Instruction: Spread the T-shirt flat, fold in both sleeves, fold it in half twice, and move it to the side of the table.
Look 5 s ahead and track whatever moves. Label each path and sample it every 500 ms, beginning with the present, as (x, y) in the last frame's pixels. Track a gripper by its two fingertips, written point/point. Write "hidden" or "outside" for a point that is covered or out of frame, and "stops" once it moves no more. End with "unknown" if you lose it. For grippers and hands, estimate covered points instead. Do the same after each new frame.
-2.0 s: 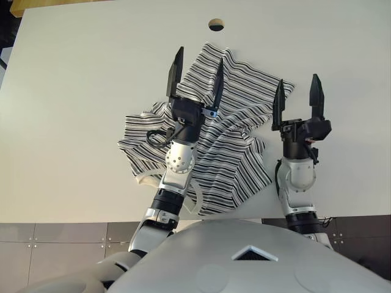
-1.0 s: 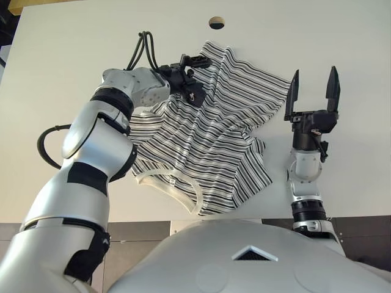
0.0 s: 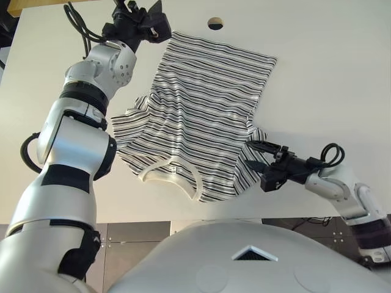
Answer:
black-and-white striped T-shirt: (196, 120) (225, 131) (237, 139) (234, 136) (228, 130) stops
left gripper: (126, 0)/(160, 0) (100, 11)/(132, 24) (136, 24)/(154, 53) (206, 33)/(206, 62) (206, 49)/(205, 68) (155, 18)/(185, 25) (94, 103)/(115, 126) (141, 152)/(148, 172) (149, 145)/(152, 161) (153, 149)/(153, 153) (161, 139)/(162, 144)
right gripper: (244, 161)/(246, 143) (290, 165)/(290, 147) (302, 166)/(306, 145) (294, 151)/(307, 125) (287, 135)/(306, 107) (287, 122)/(309, 92) (293, 91)/(320, 60) (290, 90)/(315, 58) (295, 92)/(320, 61) (296, 95)/(321, 65) (301, 95)/(327, 66)

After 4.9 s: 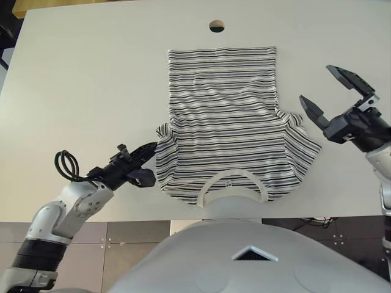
left gripper: (157, 143)/(157, 146) (178, 125)/(181, 135) (190, 103)/(197, 118) (171, 65)/(184, 80) (159, 41)/(177, 56) (159, 53)/(177, 68) (161, 57)/(179, 71) (171, 69)/(185, 84) (169, 98)/(179, 115) (181, 142)/(183, 160) (192, 179)/(188, 196)
right gripper: (300, 95)/(326, 66) (303, 95)/(330, 67) (306, 100)/(331, 74) (311, 128)/(323, 104) (314, 151)/(314, 131) (309, 139)/(308, 135) (291, 129)/(290, 126) (258, 143)/(260, 137) (271, 149)/(278, 128) (277, 172)/(276, 152) (280, 189)/(274, 173)

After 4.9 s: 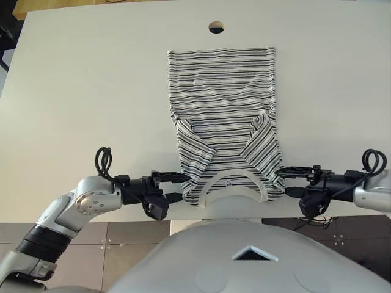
black-and-white striped T-shirt: (226, 124) (226, 125) (224, 129) (222, 116) (221, 96) (221, 80) (220, 80) (220, 84) (221, 97) (219, 117) (216, 132)
left gripper: (191, 178)/(187, 197) (195, 187)/(191, 195) (185, 191)/(184, 194) (178, 147)/(181, 152) (172, 85)/(179, 95) (169, 34)/(180, 49) (191, 39)/(199, 59) (199, 64)/(201, 82) (156, 59)/(166, 76) (108, 39)/(129, 53) (75, 21)/(104, 33)
right gripper: (281, 190)/(274, 172) (278, 185)/(274, 178) (279, 184)/(278, 180) (275, 144)/(278, 137) (270, 89)/(277, 78) (263, 57)/(273, 42) (251, 101)/(258, 85) (253, 106)/(255, 91) (249, 118)/(251, 102) (218, 125)/(219, 105) (201, 121)/(201, 100)

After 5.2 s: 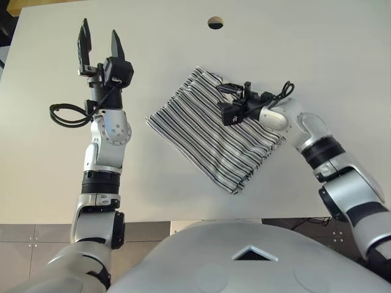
black-and-white striped T-shirt: (216, 129) (239, 144) (242, 142) (232, 128) (226, 120) (226, 121) (226, 121) (224, 115) (222, 107) (220, 100) (217, 97)
left gripper: (85, 18)/(114, 29) (97, 24)/(122, 37) (108, 25)/(131, 38) (117, 21)/(141, 36) (135, 40)/(154, 55) (166, 94)/(175, 106) (196, 148)/(195, 158) (197, 135)/(195, 142) (190, 105)/(190, 110) (177, 77)/(180, 81) (143, 61)/(153, 70)
right gripper: (217, 104)/(215, 87) (242, 122)/(248, 106) (241, 126)/(247, 111) (221, 121)/(224, 106) (218, 126)/(217, 110) (237, 144)/(235, 130) (257, 162)/(254, 150) (260, 140)/(257, 130) (258, 109)/(258, 99) (250, 85)/(252, 76) (217, 94)/(223, 79)

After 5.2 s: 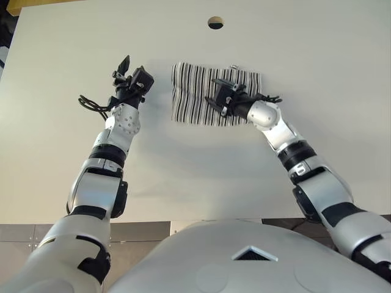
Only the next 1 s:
black-and-white striped T-shirt: (216, 95) (282, 91) (348, 87)
left gripper: (129, 55)/(142, 66) (148, 30)/(168, 37) (168, 5)/(193, 8)
right gripper: (205, 97)/(211, 80) (252, 53)/(271, 44) (299, 9)/(331, 7)

